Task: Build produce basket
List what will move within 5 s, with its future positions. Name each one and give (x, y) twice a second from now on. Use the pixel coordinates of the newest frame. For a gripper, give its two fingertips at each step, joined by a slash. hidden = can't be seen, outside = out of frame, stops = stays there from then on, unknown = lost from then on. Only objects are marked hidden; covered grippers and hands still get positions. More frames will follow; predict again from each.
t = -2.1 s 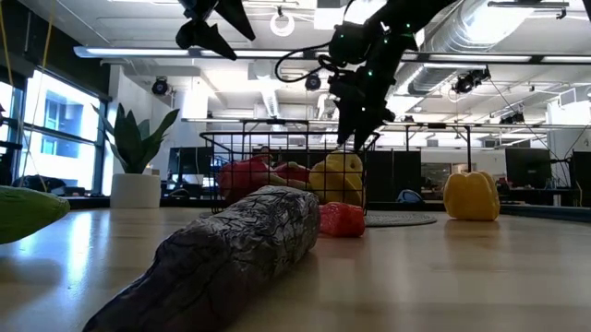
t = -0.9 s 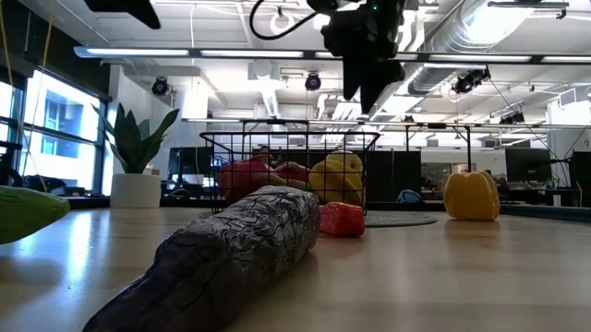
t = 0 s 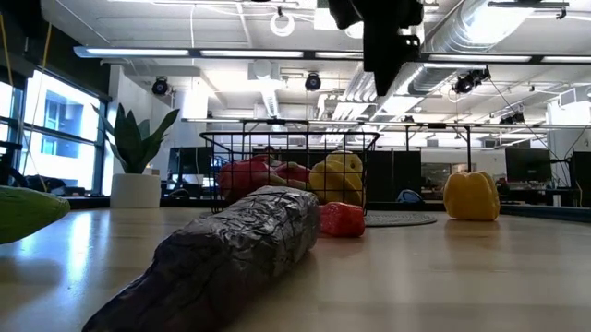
green cucumber: (17, 214) (17, 214) (17, 214) (17, 214) (19, 214) (38, 202) (87, 145) (167, 113) (214, 101) (241, 98) (253, 107)
robot's left gripper: (42, 38)/outside outside outside outside outside outside/(6, 225) (133, 160)/(141, 156) (215, 120)/(222, 115) (236, 102)/(242, 98) (260, 94)/(267, 90) (266, 89)/(272, 85)
robot's right gripper: (368, 73)/(379, 94) (371, 31)/(379, 61) (376, 32)/(382, 61) (379, 36)/(384, 63) (382, 37)/(386, 64) (381, 37)/(387, 64) (382, 41)/(393, 63) (386, 43)/(404, 62) (375, 45)/(401, 60) (368, 48)/(396, 61) (360, 67)/(387, 73)

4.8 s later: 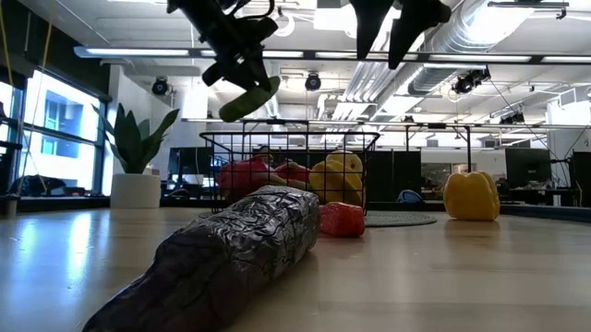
green cucumber: (250, 99) (257, 119) (263, 138) (265, 144) (266, 151) (267, 154) stops
robot's left gripper: (263, 94)/(269, 90) (269, 100)/(274, 98) (275, 132)/(280, 130) (274, 144)/(279, 144) (269, 152)/(276, 152) (270, 148)/(281, 146) (261, 130)/(271, 128) (237, 88)/(244, 83) (198, 80)/(203, 70) (176, 70)/(179, 56) (175, 67)/(177, 53)
robot's right gripper: (362, 60)/(389, 69) (360, 73)/(386, 79) (361, 78)/(386, 84) (363, 79)/(386, 85) (368, 82)/(390, 86) (368, 82)/(390, 86) (355, 75)/(380, 85) (343, 44)/(374, 67) (331, 44)/(371, 72) (316, 107)/(361, 126) (294, 170)/(344, 181)

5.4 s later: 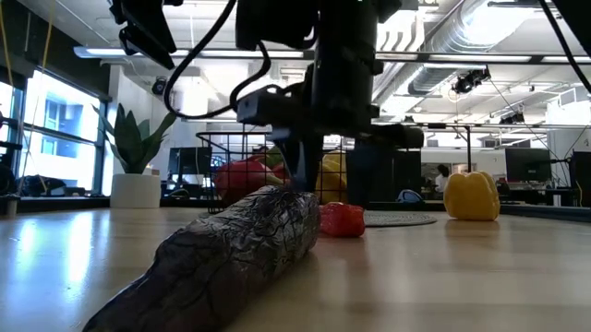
red chili pepper: (336, 219) (338, 219) (329, 205) (277, 140) (242, 87) (244, 84) (247, 81) (252, 89) (261, 105) (275, 144) (285, 171)
robot's left gripper: (173, 68)/(175, 54) (173, 68)/(175, 54) (173, 68)/(175, 54) (173, 68)/(175, 54) (173, 68)/(175, 54) (172, 75)/(180, 68) (169, 80)/(179, 75) stops
robot's right gripper: (305, 213)/(351, 215) (323, 222)/(346, 222) (334, 218)/(345, 218) (274, 138)/(284, 142) (246, 90)/(255, 96) (261, 102)/(266, 105) (264, 92)/(265, 93) (278, 102)/(277, 102) (278, 112)/(277, 110) (279, 136)/(275, 131) (285, 117)/(285, 113)

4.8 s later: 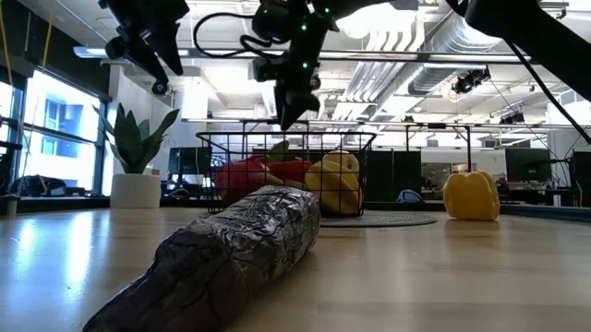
robot's left gripper: (167, 82)/(180, 76) (171, 80)/(181, 70) (173, 78)/(179, 67) (174, 68)/(174, 54) (157, 47)/(153, 21) (146, 37)/(155, 6) (173, 22)/outside (94, 11)/outside outside outside outside
robot's right gripper: (283, 128)/(280, 123) (288, 100)/(290, 98) (289, 77)/(297, 81) (312, 60)/(324, 64) (310, 60)/(323, 63) (317, 56)/(325, 57) (328, 37)/(335, 39) (328, 35)/(335, 39) (327, 31)/(336, 37) stops

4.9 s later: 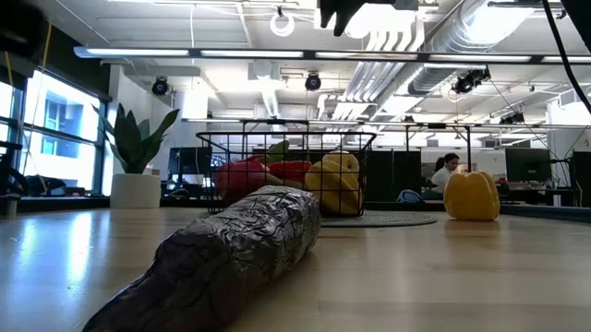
bunch of red grapes: hidden hidden hidden (2, 192) (50, 139) (177, 100) (218, 85) (228, 103) (237, 122) (245, 138) (247, 146)
robot's left gripper: outside outside outside outside (57, 155)/(57, 155) (181, 118)/(181, 118) (230, 89)/(230, 89) (253, 82)/(253, 82) (252, 119)/(252, 119) (251, 143)/(254, 141) (248, 143)/(259, 135)
robot's right gripper: (325, 28)/(336, 35) (325, 28)/(336, 34) (326, 28)/(337, 34) (327, 17)/(338, 25) outside/(341, 6) outside outside outside (328, 8)/(337, 14) (328, 21)/(335, 26) (329, 22)/(334, 26)

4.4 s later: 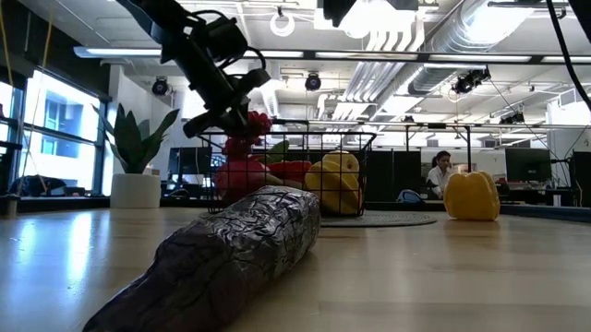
bunch of red grapes: (245, 136) (247, 144) (249, 152) (251, 159) stops
robot's left gripper: (252, 141)/(253, 141) (248, 144)/(258, 138) (255, 124)/(265, 116) (252, 95)/(259, 87) (237, 66)/(242, 58) stops
robot's right gripper: (328, 20)/(335, 25) (329, 22)/(334, 26) (329, 22)/(334, 26) (329, 11)/(338, 19) outside/(350, 5) outside/(386, 14) (465, 24)/(498, 32) outside outside outside outside

